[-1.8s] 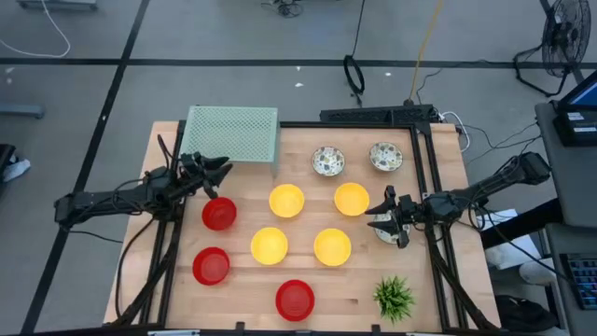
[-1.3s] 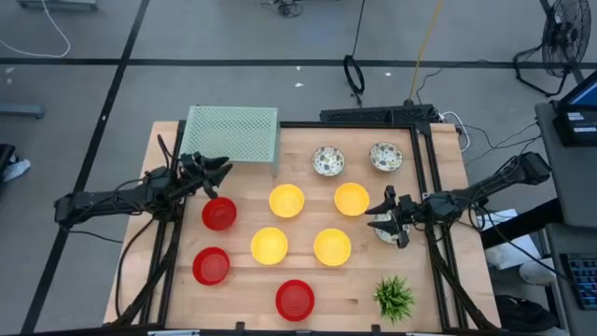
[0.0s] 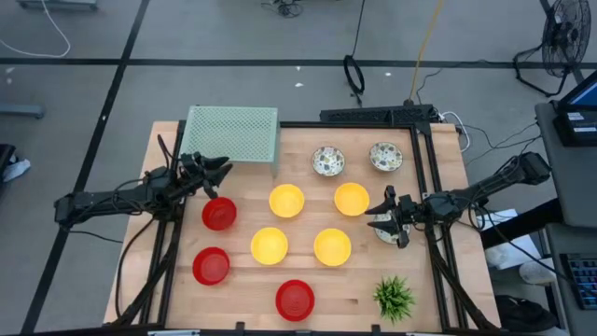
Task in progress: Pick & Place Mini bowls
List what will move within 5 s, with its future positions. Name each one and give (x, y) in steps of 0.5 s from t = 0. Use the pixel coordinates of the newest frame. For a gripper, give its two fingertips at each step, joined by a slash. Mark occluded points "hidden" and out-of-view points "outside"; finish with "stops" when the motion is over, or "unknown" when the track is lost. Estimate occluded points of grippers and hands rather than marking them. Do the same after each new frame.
robot's left gripper: (230, 158)/(233, 165) (230, 158)/(233, 165) (230, 158)/(233, 165) (230, 158)/(233, 165) (230, 158)/(233, 165) (230, 158)/(233, 165) (229, 157)/(232, 164) (229, 161)/(229, 171) (246, 176)/(247, 186) (250, 215)/(251, 223) (228, 229)/(232, 236)

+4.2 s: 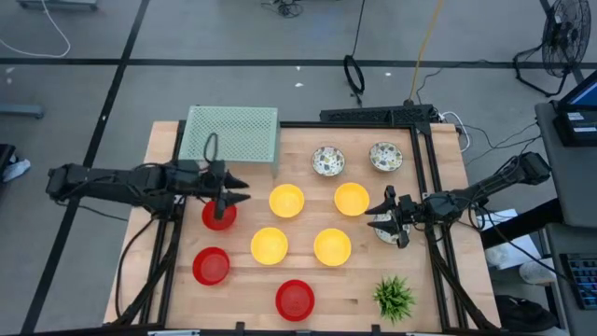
red mini bowl: (219, 214) (219, 214) (219, 214) (220, 213) (235, 206) (258, 180) hidden hidden hidden hidden (196, 115)
robot's left gripper: (251, 189)/(251, 198) (242, 226)/(244, 235) (226, 225)/(231, 233) (228, 221)/(232, 229) (238, 225)/(239, 225) (270, 201)/(270, 202) (252, 151)/(252, 151) (220, 123)/(220, 123) (202, 122)/(203, 123) stops

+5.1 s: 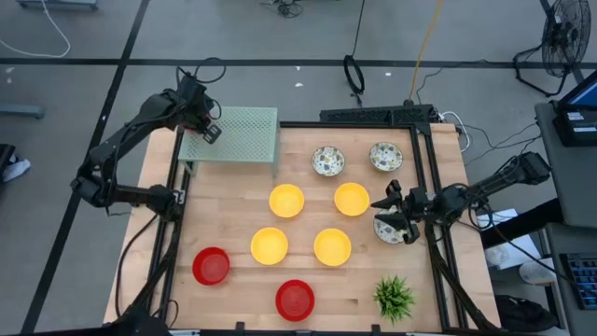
floral patterned mini bowl: (328, 161) (328, 161) (328, 161) (328, 161) (328, 161) (328, 161) (328, 161) (328, 161) (328, 162) (328, 163) (318, 178)
robot's left gripper: (205, 123)/(206, 124) (206, 123)/(208, 124) (206, 122)/(210, 126) (213, 110)/(221, 118) (240, 125)/(246, 134) (261, 149)/(263, 160) (265, 162)/(266, 173) (266, 170)/(267, 182) (267, 175)/(267, 187) stops
robot's right gripper: (374, 217)/(371, 208) (375, 217)/(372, 208) (374, 217)/(371, 208) (376, 196)/(375, 187) (356, 195)/(357, 186) (337, 186)/(341, 177) (323, 183)/(327, 175) (325, 182)/(328, 175) (324, 182)/(327, 174) (322, 179)/(324, 173) (317, 185)/(318, 184)

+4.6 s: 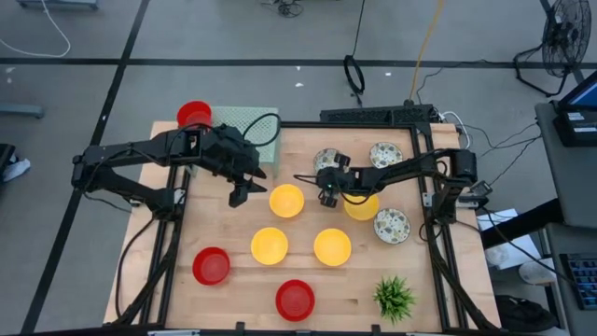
floral patterned mini bowl: (328, 163) (315, 182) (302, 200) (298, 212) (298, 221) (298, 224) (299, 219) (288, 191) hidden hidden hidden
robot's left gripper: (267, 177)/(266, 189) (267, 177)/(266, 190) (272, 186)/(266, 198) (289, 202)/(281, 214) (290, 221)/(282, 230) (284, 241)/(283, 242) (288, 238)/(287, 239) (290, 212)/(290, 212) (252, 167)/(252, 167) (231, 144)/(232, 145) (233, 145)/(233, 145)
robot's right gripper: (322, 177)/(323, 174) (314, 188)/(314, 188) (299, 210)/(299, 210) (300, 229)/(299, 229) (300, 233)/(300, 232) (301, 237)/(300, 234) (305, 235)/(299, 223) (322, 209)/(320, 196) (324, 199)/(324, 186) stops

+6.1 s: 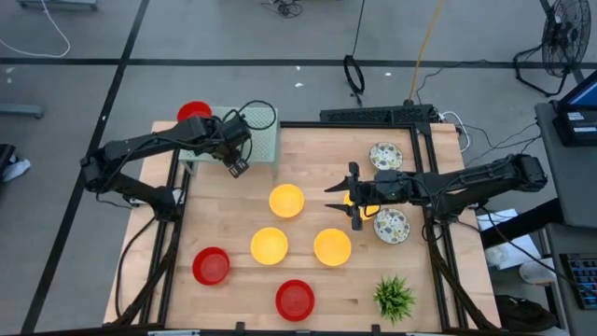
yellow mini bowl: (286, 201) (286, 201) (286, 201) (286, 201) (286, 201) (286, 201) (286, 200) (285, 189) (284, 154) (274, 136) (265, 119)
robot's left gripper: (231, 150)/(235, 156) (229, 145)/(235, 152) (258, 168)/(260, 175) (271, 207)/(268, 216) (279, 211)/(275, 219) (281, 209)/(278, 216) (280, 215)/(280, 216) (284, 210)/(284, 210) (278, 166)/(278, 166) (268, 136)/(268, 136) (267, 134)/(267, 134)

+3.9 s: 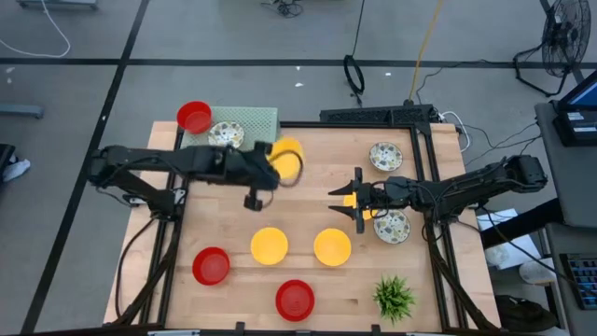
yellow mini bowl: (285, 158) (276, 140) (267, 122) (262, 117) stops
robot's left gripper: (280, 175)/(280, 175) (269, 138)/(269, 138) (267, 134)/(267, 134) (265, 130)/(265, 131) (265, 131)/(265, 131) (263, 128)/(263, 128) (263, 127)/(263, 128) (263, 120)/(266, 128) (276, 153)/(277, 162) (259, 220)/(257, 228) (221, 245)/(224, 252)

